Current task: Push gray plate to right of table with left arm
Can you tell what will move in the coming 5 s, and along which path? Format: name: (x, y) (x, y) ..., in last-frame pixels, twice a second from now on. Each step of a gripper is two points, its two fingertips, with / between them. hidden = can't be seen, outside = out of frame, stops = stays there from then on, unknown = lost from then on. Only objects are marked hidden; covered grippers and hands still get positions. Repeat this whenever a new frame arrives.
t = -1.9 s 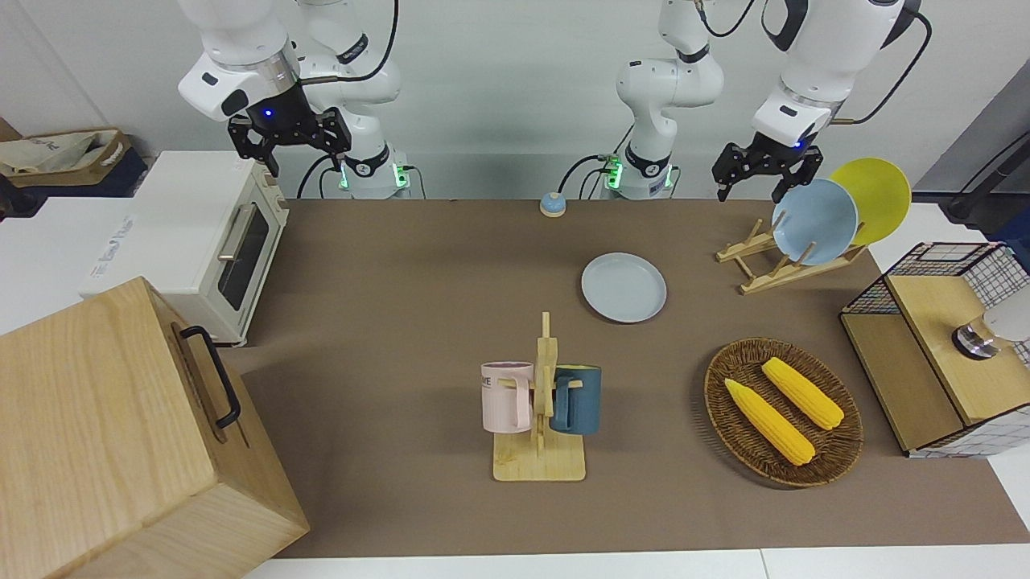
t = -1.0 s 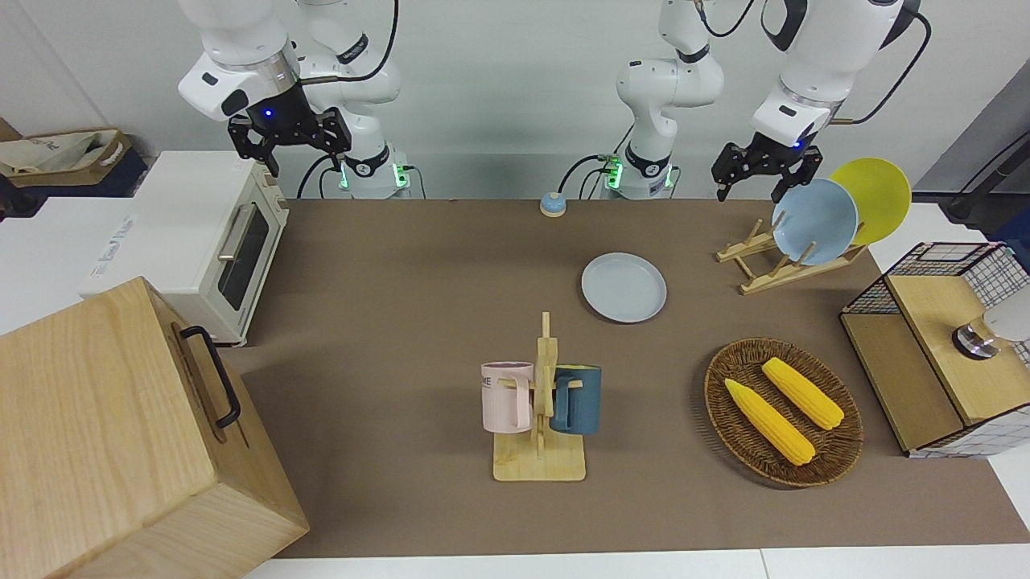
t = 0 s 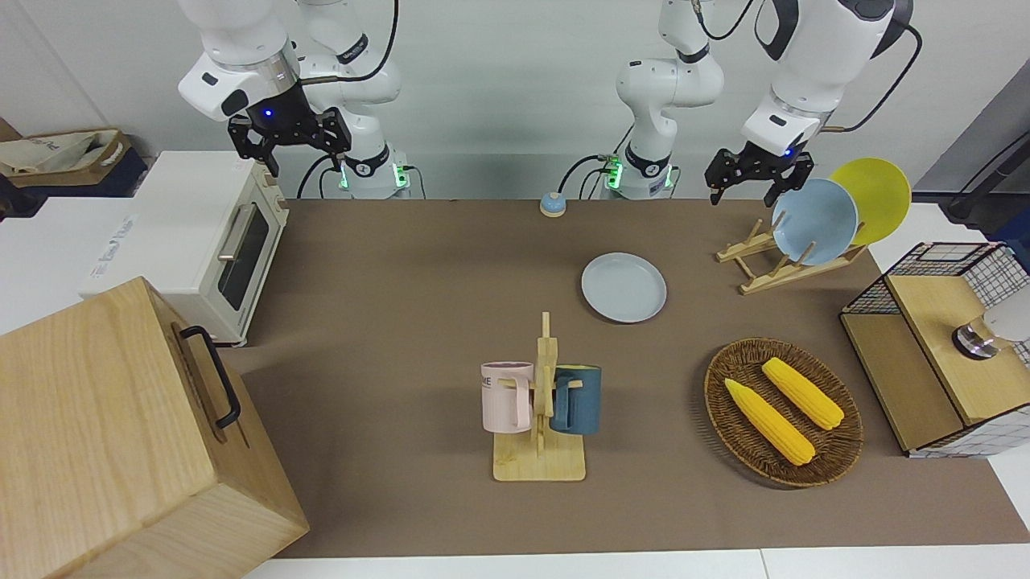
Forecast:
right gripper: (715, 204)/(768, 206) (701, 215)/(754, 216) (691, 226)/(743, 228) (686, 232)/(736, 234) (671, 243)/(719, 244) (657, 252)/(703, 254) (645, 261)/(688, 263) (641, 269)/(682, 270) (638, 275)/(678, 276) (640, 279)/(675, 281) (646, 282)/(665, 283)

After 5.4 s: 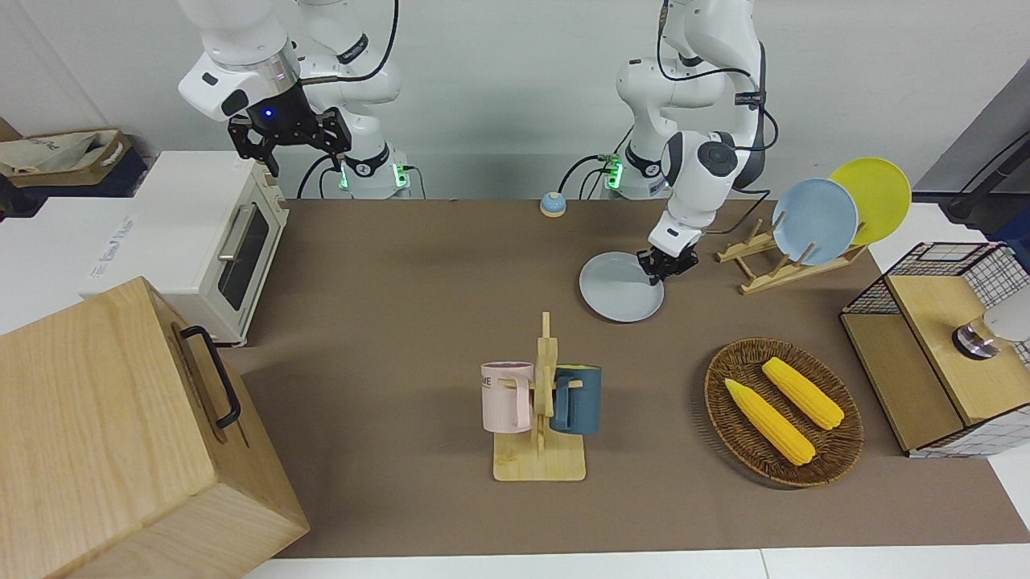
gray plate: (621, 286) (620, 285) (610, 285) (595, 286) (558, 286) (521, 285) (491, 287) (469, 287) (447, 286) (431, 284) (427, 284)
right gripper: (652, 285)/(658, 285) (651, 286)/(657, 286) (641, 288)/(647, 288) (627, 289)/(633, 289) (592, 288)/(599, 288) (556, 285)/(562, 285) (525, 286)/(532, 286) (503, 285)/(510, 285) (482, 283)/(488, 283) (466, 282)/(473, 282) (456, 284)/(482, 283)

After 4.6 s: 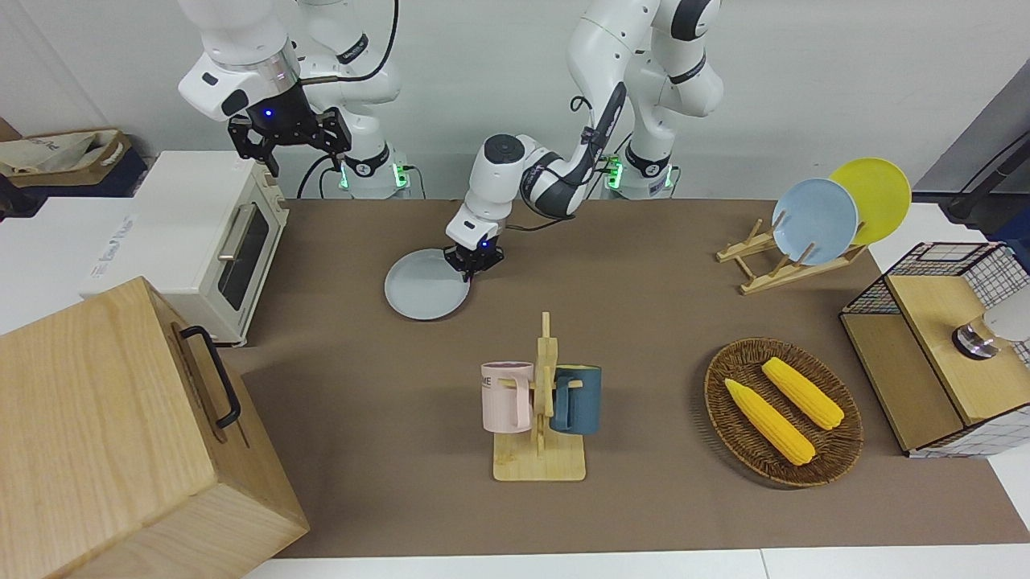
right gripper: (463, 281)/(470, 281) (454, 284)/(485, 283) (460, 283)/(498, 281) (475, 279)/(518, 277) (515, 273)/(560, 270) (575, 255)/(623, 253) (632, 244)/(681, 244) (691, 223)/(740, 226) (721, 212)/(771, 214) (738, 205)/(789, 206) (750, 200)/(801, 200)

